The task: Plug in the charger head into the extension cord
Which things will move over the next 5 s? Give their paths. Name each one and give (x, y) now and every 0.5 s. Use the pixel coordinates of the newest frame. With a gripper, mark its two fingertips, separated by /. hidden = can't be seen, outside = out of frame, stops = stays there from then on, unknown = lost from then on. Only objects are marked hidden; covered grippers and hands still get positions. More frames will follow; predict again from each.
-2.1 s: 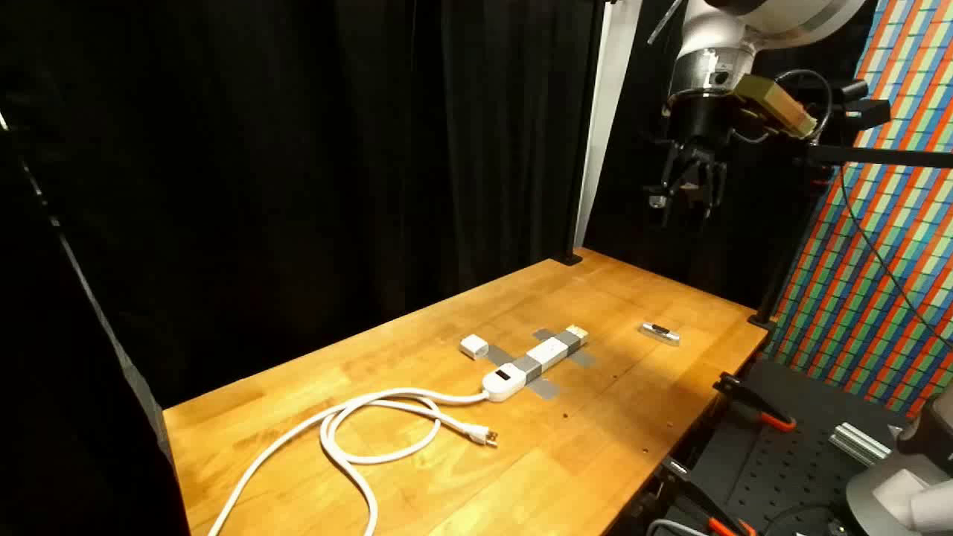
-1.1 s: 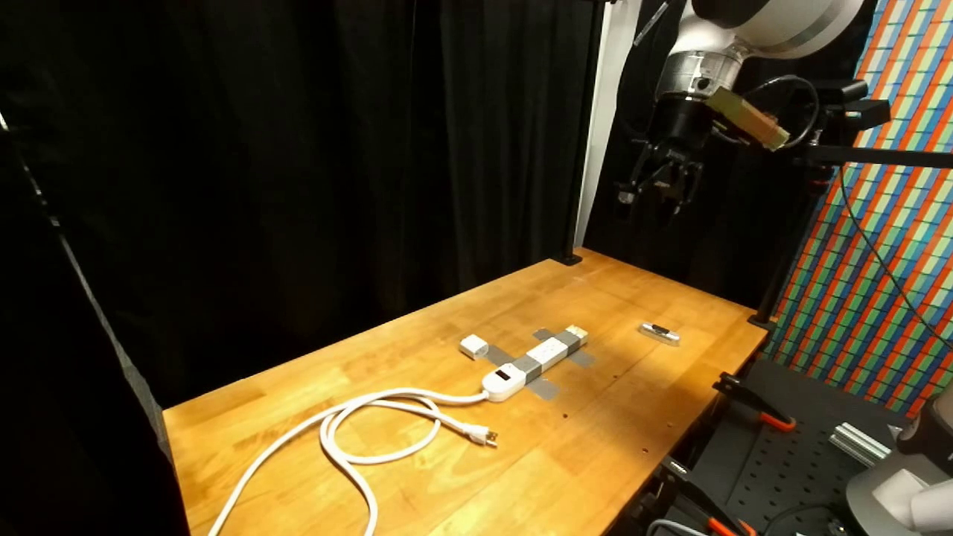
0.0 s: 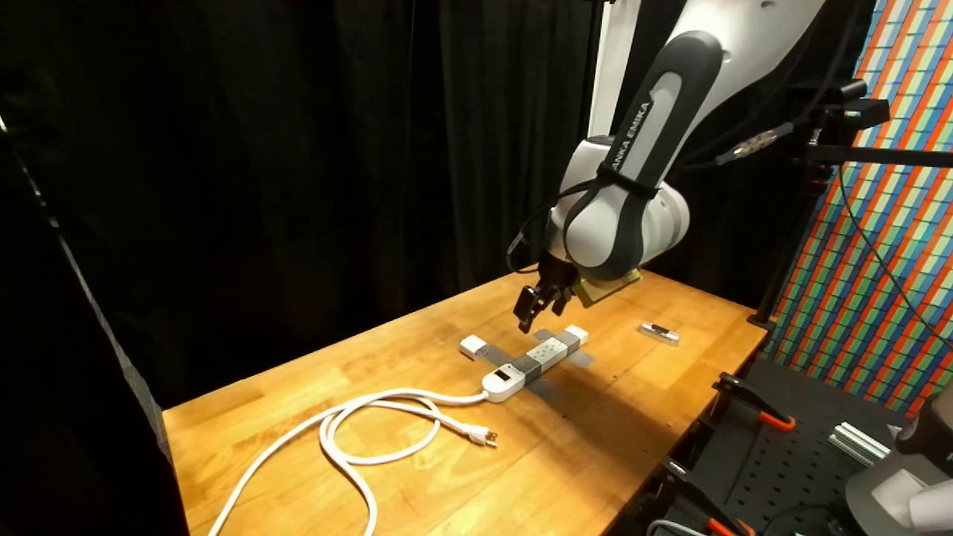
white charger head: (474, 347) (474, 347) (474, 347) (483, 346) (492, 346) (510, 341) (564, 319) (566, 333) (560, 352) (555, 368) (555, 368)
gripper: (554, 313)/(524, 330) (508, 331)/(476, 347) (498, 330)/(465, 344) (495, 340)/(465, 354) (487, 346)/(472, 354) (518, 339)/(501, 346) (575, 315)/(556, 323) (607, 344)/(588, 354) (583, 371)/(564, 379) (566, 370)/(548, 378) (566, 370)/(547, 378)

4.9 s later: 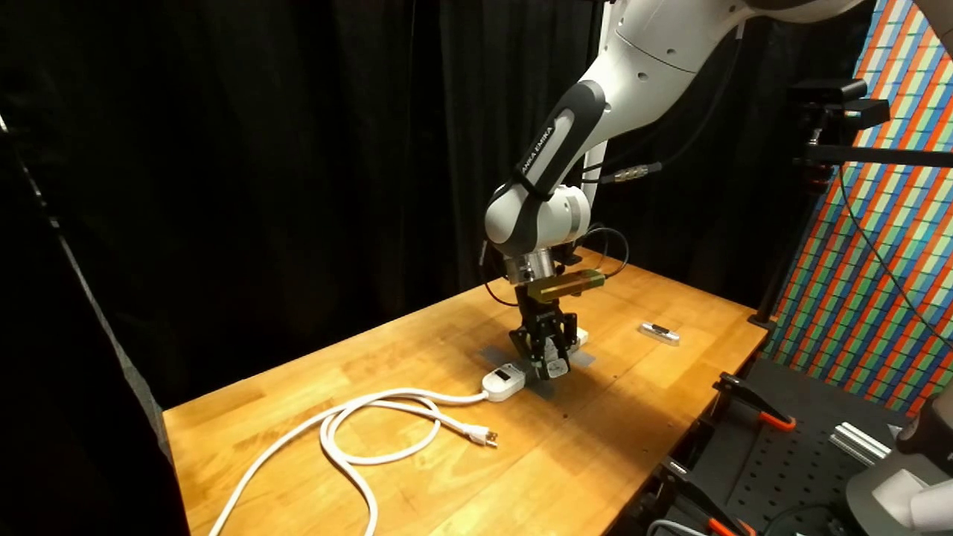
white charger head: (555, 368) (553, 366) (540, 355) (528, 342) (525, 337) (552, 350) (568, 361) (562, 360) (558, 358) stops
gripper: (566, 370)/(547, 378) (564, 369)/(545, 376) (544, 359)/(524, 365) (521, 356)/(501, 360) (541, 331)/(520, 336) (593, 339)/(571, 346) (582, 366)/(562, 373) (569, 364)/(550, 371) stops

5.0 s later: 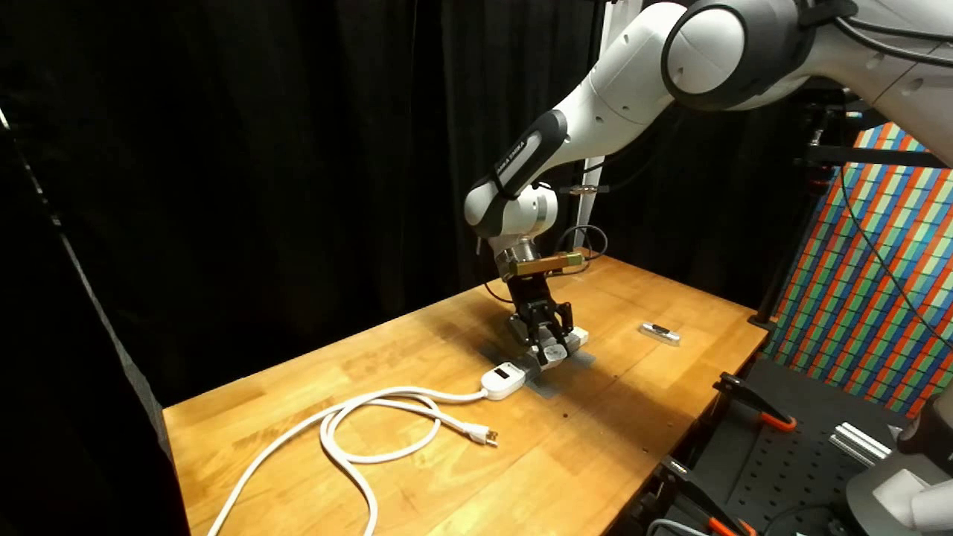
white charger head: (552, 354) (551, 354) (549, 354) (547, 353) (546, 353) (546, 353) (545, 353) (546, 352) (546, 343) (544, 320) (563, 314)
gripper: (568, 358)/(548, 364) (566, 357)/(546, 363) (566, 356)/(546, 362) (562, 353)/(542, 358) (561, 352)/(541, 357) (560, 354)/(540, 358) (560, 354)/(540, 358) (561, 354)/(540, 358) (558, 348)/(537, 348) (555, 321)/(537, 320) (575, 311)/(558, 312)

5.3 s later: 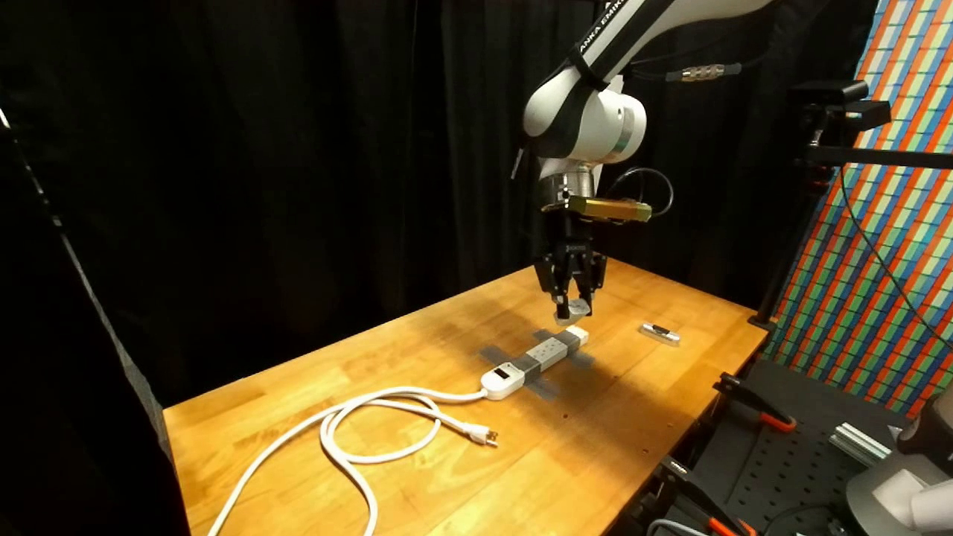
white charger head: (573, 311) (573, 313) (570, 322) (560, 329) (551, 334) (552, 343) (552, 348) (552, 350) stops
gripper: (586, 315)/(566, 318) (587, 317)/(565, 322) (585, 326)/(563, 332) (557, 345)/(537, 351) (567, 335)/(547, 340) (564, 345)/(545, 350) (566, 348)/(547, 354) stops

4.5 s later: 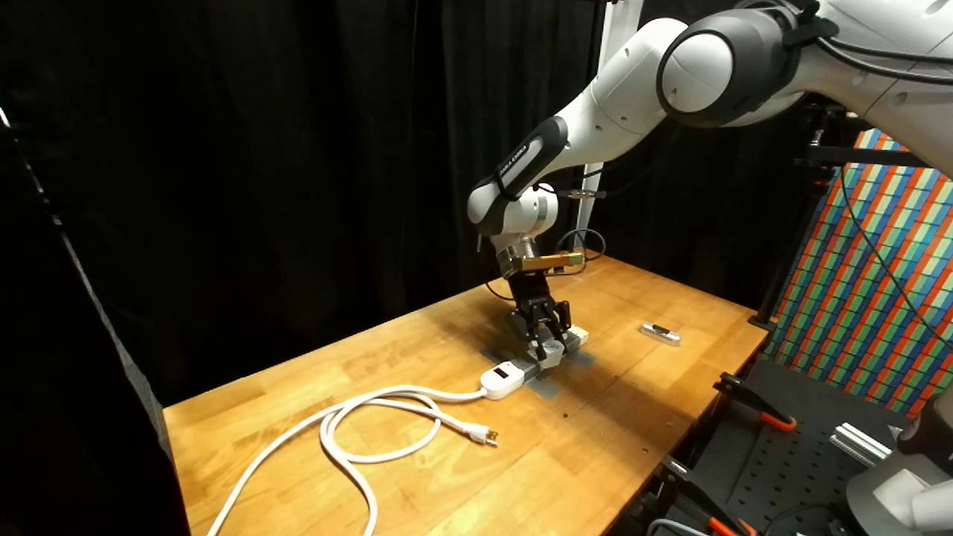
white charger head: (549, 354) (548, 354) (548, 356) (549, 355) (542, 298) (550, 306) (549, 313) (537, 305) (537, 302) (539, 301) (550, 308)
gripper: (565, 354)/(546, 359) (565, 354)/(546, 359) (562, 359)/(542, 362) (564, 360)/(544, 362) (554, 300)/(535, 301) (563, 299)/(541, 302) (566, 322)/(542, 325) (552, 307)/(529, 305) (543, 305)/(521, 302) (546, 304)/(528, 300) (561, 312)/(543, 309)

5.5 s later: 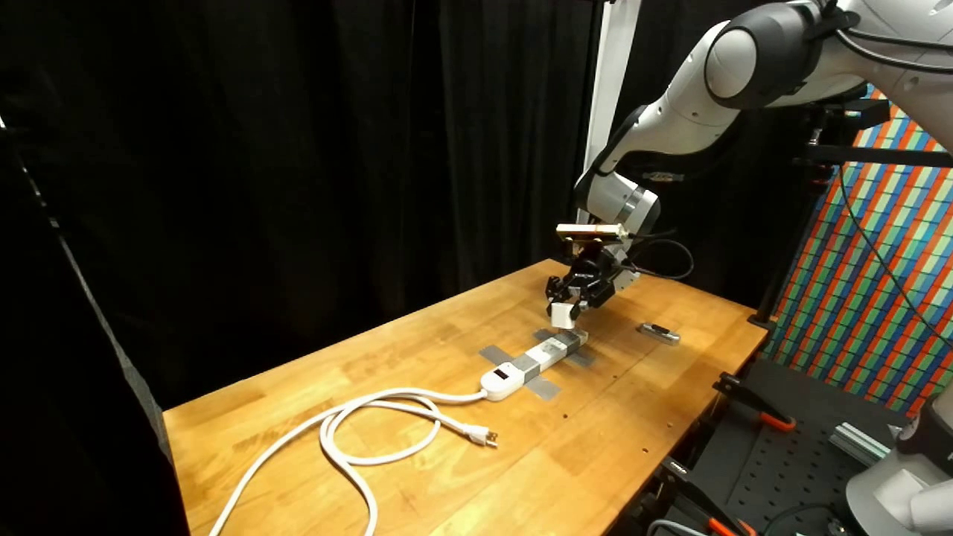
white charger head: (563, 316) (568, 324) (558, 320) (557, 324) (555, 327) stops
gripper: (575, 319)/(554, 316) (581, 330)/(558, 325) (571, 326)/(549, 320) (568, 329)/(548, 323) (566, 334)/(546, 328) stops

